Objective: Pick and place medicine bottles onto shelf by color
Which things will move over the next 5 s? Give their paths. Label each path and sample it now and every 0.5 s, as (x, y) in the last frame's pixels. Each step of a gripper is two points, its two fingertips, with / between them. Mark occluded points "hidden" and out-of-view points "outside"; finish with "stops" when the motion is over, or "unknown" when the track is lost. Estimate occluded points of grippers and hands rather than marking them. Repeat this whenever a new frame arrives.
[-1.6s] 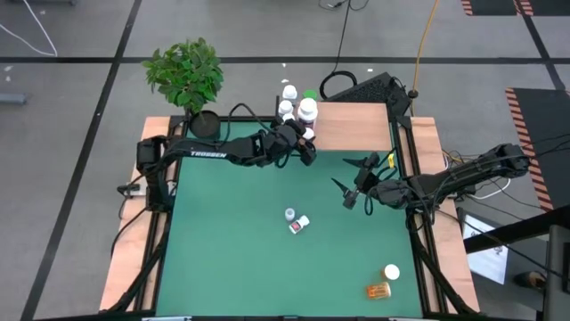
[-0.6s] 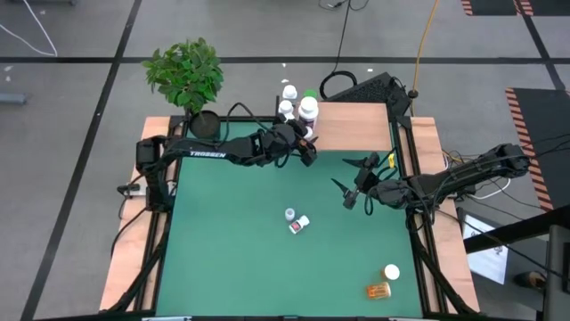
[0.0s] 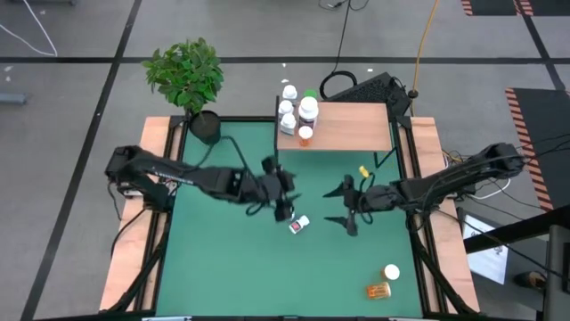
white bottle with pink label: (299, 225) (300, 225) (301, 225) (303, 227) (311, 233) (313, 230) (313, 228) (316, 223) (321, 217) (326, 210) (328, 210)
robot's left gripper: (297, 173)/(302, 190) (294, 200)/(298, 216) (296, 199)/(301, 215) (294, 213)/(297, 229) (305, 226)/(306, 241) (310, 228)/(312, 241) (309, 228)/(310, 236) (311, 224)/(312, 233) (319, 218)/(319, 227) (324, 206)/(326, 216) (325, 208)/(327, 218)
robot's right gripper: (324, 217)/(323, 197) (306, 228)/(305, 208) (301, 231)/(298, 215) (306, 228)/(304, 221) (315, 236)/(312, 227) (316, 232)/(313, 224) (316, 231)/(313, 222) (319, 231)/(316, 212) (331, 220)/(331, 202) (336, 218)/(333, 201) (318, 221)/(318, 204)

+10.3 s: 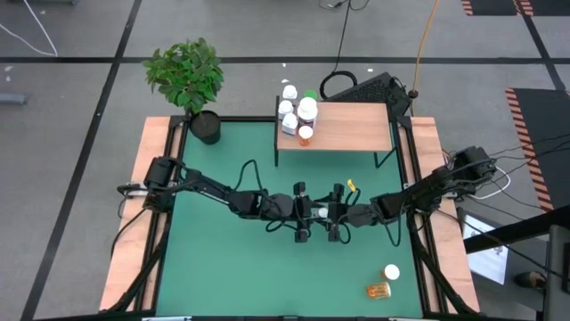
white bottle with pink label: (322, 214) (324, 210) (325, 210) (327, 209) (328, 208) (329, 209) (329, 207) (330, 179) (331, 134) (328, 108) (327, 108)
robot's left gripper: (325, 208)/(325, 218) (326, 205)/(326, 215) (326, 204)/(327, 214) (328, 200)/(329, 210) (331, 201)/(331, 211) (331, 201)/(332, 212) (332, 201)/(332, 212) (308, 172)/(311, 189) (297, 167)/(301, 183) (298, 159)/(302, 173) (298, 158)/(303, 173)
robot's right gripper: (310, 218)/(312, 202) (318, 213)/(321, 197) (326, 217)/(326, 200) (328, 216)/(328, 200) (331, 214)/(331, 197) (330, 215)/(329, 202) (328, 212)/(327, 203) (326, 185)/(328, 176) (330, 119)/(334, 111) (324, 108)/(327, 102) (323, 107)/(327, 100)

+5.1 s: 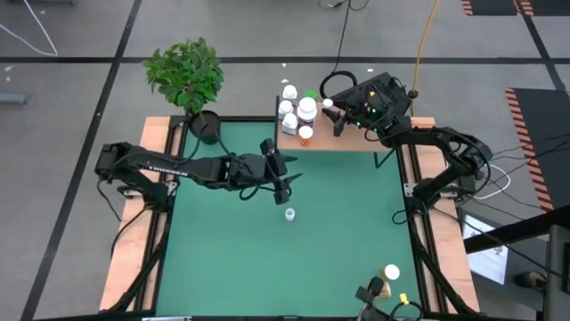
small pale pink bottle: (289, 215) (289, 215) (289, 215) (289, 215) (289, 215) (291, 213) (294, 210) (324, 152) (334, 122) (332, 120) (330, 117)
robot's left gripper: (299, 158)/(303, 172) (299, 158)/(303, 173) (293, 175)/(296, 190) (279, 194)/(283, 207) (281, 194)/(284, 207) (281, 191)/(284, 204) (280, 188)/(284, 201) (275, 181)/(280, 193) (275, 173)/(281, 184) (275, 168)/(281, 179) (276, 167)/(282, 178)
robot's right gripper: (322, 108)/(328, 100) (325, 105)/(331, 96) (326, 155)/(326, 141) (306, 209)/(305, 194) (289, 222)/(289, 203) (288, 218)/(288, 207) (291, 211)/(291, 204) (326, 145)/(329, 138) (327, 121)/(331, 115) (327, 114)/(331, 108) (326, 117)/(333, 107)

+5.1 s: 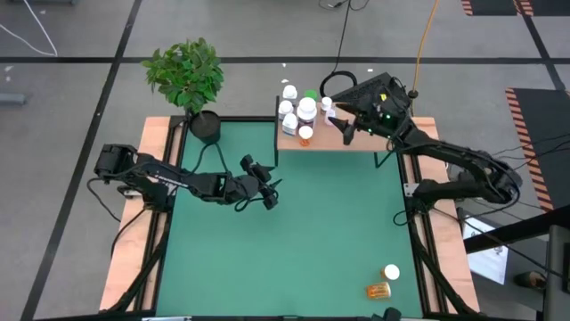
robot's left gripper: (276, 168)/(283, 179) (279, 178)/(285, 190) (287, 193)/(291, 206) (290, 196)/(293, 209) (293, 205)/(294, 218) (301, 212)/(301, 227) (303, 209)/(303, 223) stops
robot's right gripper: (328, 117)/(335, 105) (329, 141)/(331, 124) (323, 191)/(319, 171) (324, 223)/(318, 202) (335, 238)/(331, 219) (358, 271)/(351, 253) (364, 289)/(358, 271) (390, 281)/(388, 262) (392, 279)/(390, 260) (390, 275)/(389, 261) (362, 234)/(358, 221)

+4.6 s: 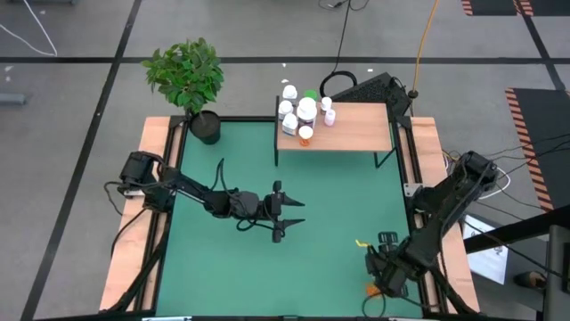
robot's left gripper: (305, 206)/(305, 220) (304, 208)/(304, 222) (303, 209)/(303, 223) (304, 206)/(304, 220) (304, 206)/(304, 220) (304, 206)/(304, 220) (304, 206)/(304, 220) (303, 207)/(303, 221) (304, 209)/(304, 223) (316, 219)/(316, 232) (324, 228)/(323, 242)
robot's right gripper: (386, 273)/(384, 259) (355, 219)/(352, 206) (339, 145)/(341, 133) (332, 139)/(335, 128) (334, 138)/(336, 127) (328, 136)/(331, 121) (338, 136)/(342, 121) (351, 149)/(357, 133) (354, 209)/(357, 193) (351, 226)/(352, 210) (339, 236)/(339, 218)

